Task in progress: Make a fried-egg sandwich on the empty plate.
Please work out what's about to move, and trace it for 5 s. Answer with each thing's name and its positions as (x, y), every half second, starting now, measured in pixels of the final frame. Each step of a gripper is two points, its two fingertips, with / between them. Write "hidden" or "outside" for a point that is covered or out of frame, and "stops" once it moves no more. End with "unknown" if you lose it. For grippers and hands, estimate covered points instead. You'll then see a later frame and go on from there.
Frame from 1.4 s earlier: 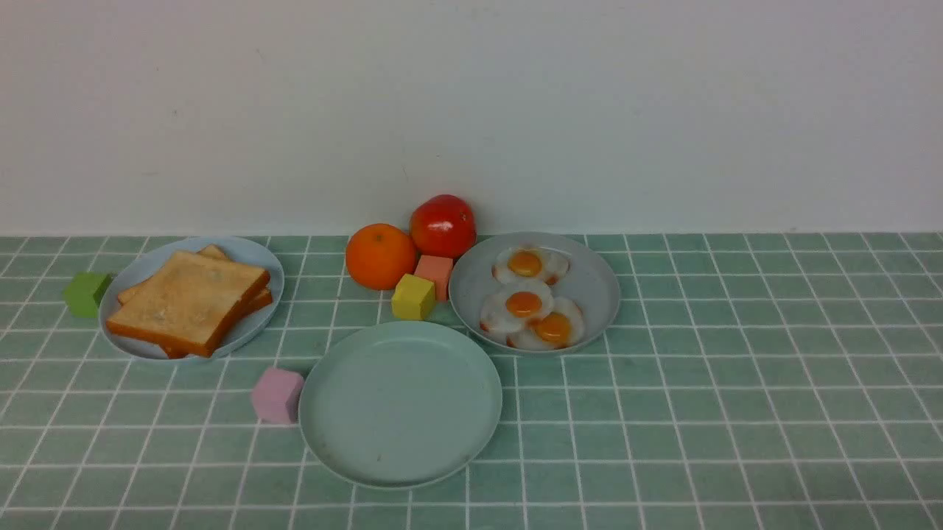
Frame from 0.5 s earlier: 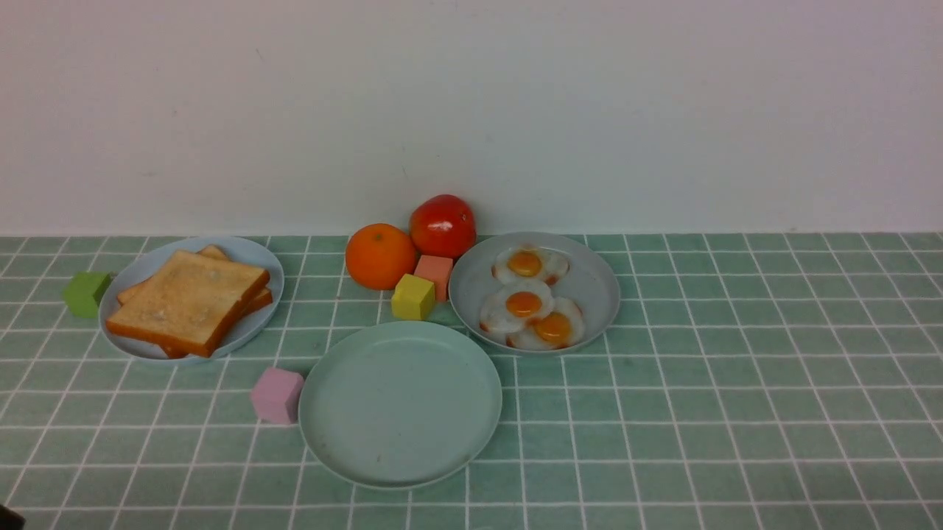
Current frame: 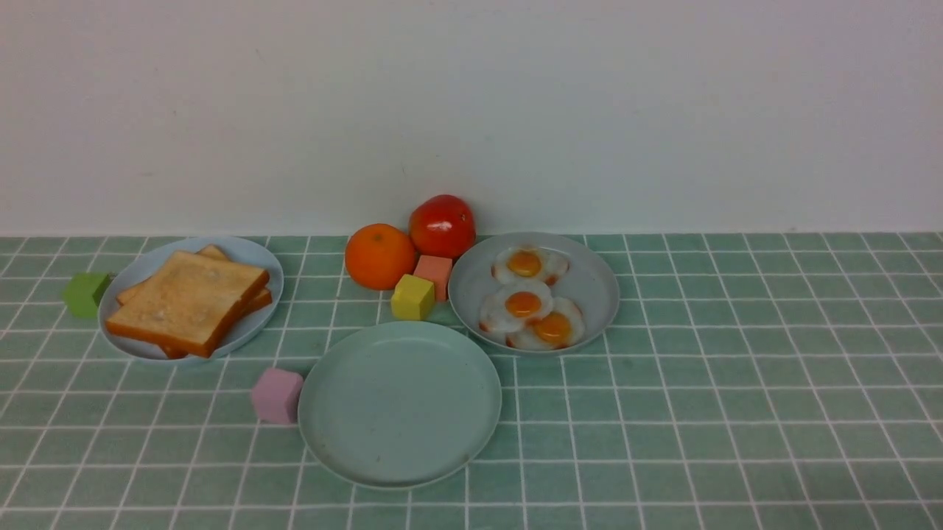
toast slice: (189, 300) (189, 300) (189, 300) (189, 300) (186, 300) (206, 254) (306, 311) (401, 383) (404, 397) stops
robot's left gripper: outside (130, 390)/(130, 390) (208, 324)/(208, 324) (198, 295)/(235, 304) (203, 306)/(240, 321) (201, 233)/(209, 236) (405, 380)/(411, 386) (416, 373)/(435, 397) (386, 249)/(430, 268) (179, 359)/(179, 359) (187, 331)/(187, 331)
robot's right gripper: outside outside outside outside outside outside outside outside (772, 318)/(811, 313) (597, 285)/(626, 292) (537, 277)/(567, 285)

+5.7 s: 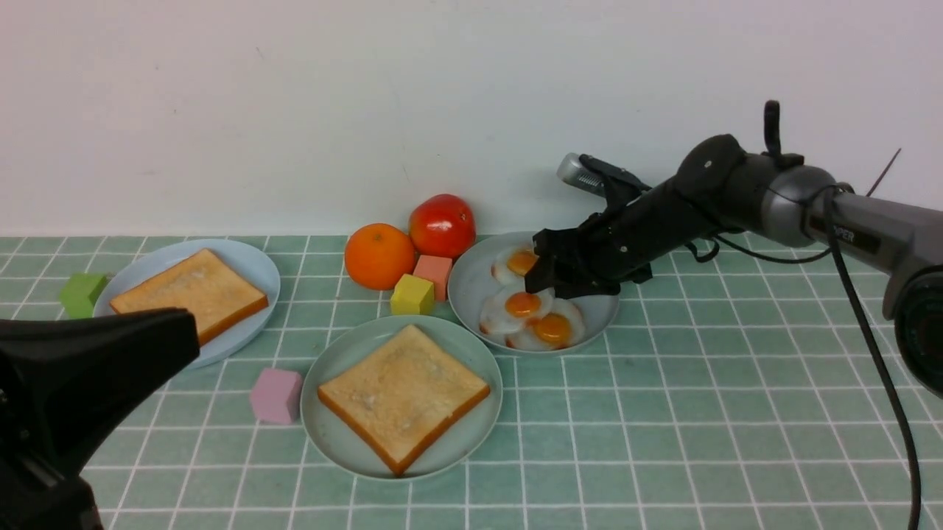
toast slice: (189, 305) (189, 305) (189, 305) (189, 305) (189, 305) (189, 305) (189, 305) (189, 305) (189, 305) (189, 305) (202, 278)
fried egg: (516, 308) (513, 309) (523, 297) (505, 275) (400, 369) (392, 385) (396, 392) stops
robot's left gripper: (187, 332)/(187, 332) (192, 340)/(192, 340) (185, 367)/(186, 367) (136, 419)/(136, 419) (122, 384)/(122, 384) (125, 377)/(127, 378) (209, 419)/(211, 420) (223, 321)/(223, 321) (180, 303)/(200, 311) (186, 315)/(218, 340) (190, 326)/(200, 334)
robot's right gripper: (527, 285)/(555, 292) (522, 283)/(546, 290) (537, 257)/(542, 259) (511, 230)/(518, 232) (401, 321)/(407, 323) (402, 338)/(425, 345) (561, 272)/(577, 271) (838, 255)/(841, 254) outside outside outside

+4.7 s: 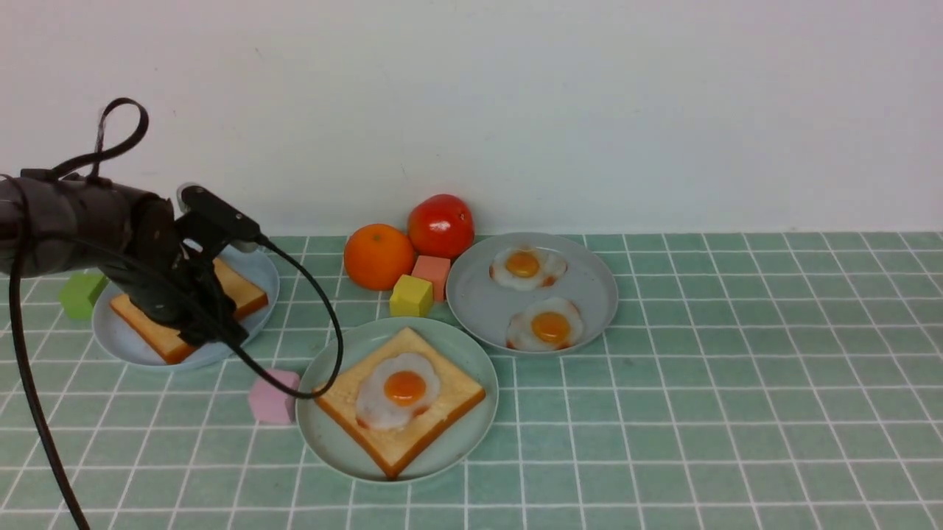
toast slice: (189, 305) (211, 261) (325, 317) (394, 379) (393, 387) (396, 395) stops
light blue plate: (186, 303) (172, 312) stops
green cube: (84, 294) (68, 302) hidden hidden hidden (62, 305) stops
robot's left gripper: (190, 319)/(218, 339) (177, 289)/(184, 292) (379, 342)/(385, 348) (414, 397)/(419, 403) (413, 399)/(426, 414) (432, 347)/(460, 367) (177, 306)/(177, 306) (75, 517)/(75, 517) outside stops

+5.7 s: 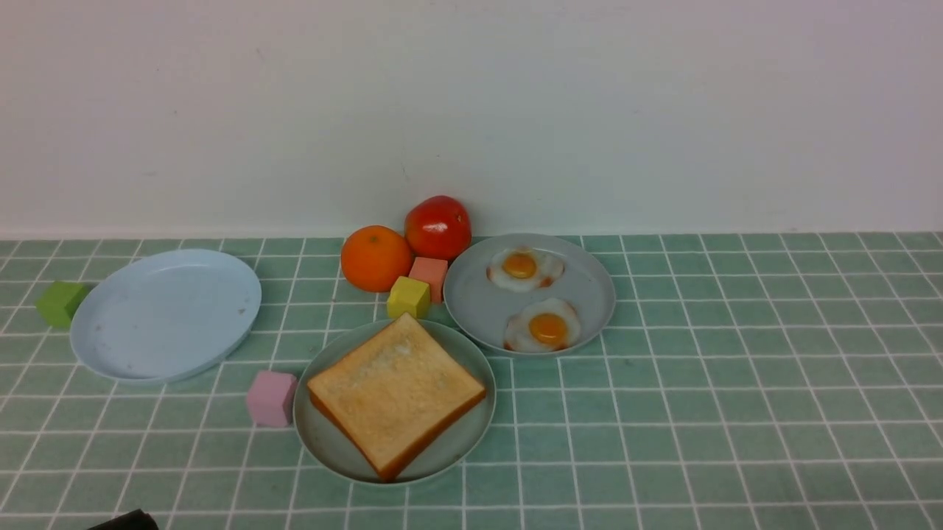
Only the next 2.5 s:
robot's left gripper: outside outside (2, 516)/(2, 516) outside stops

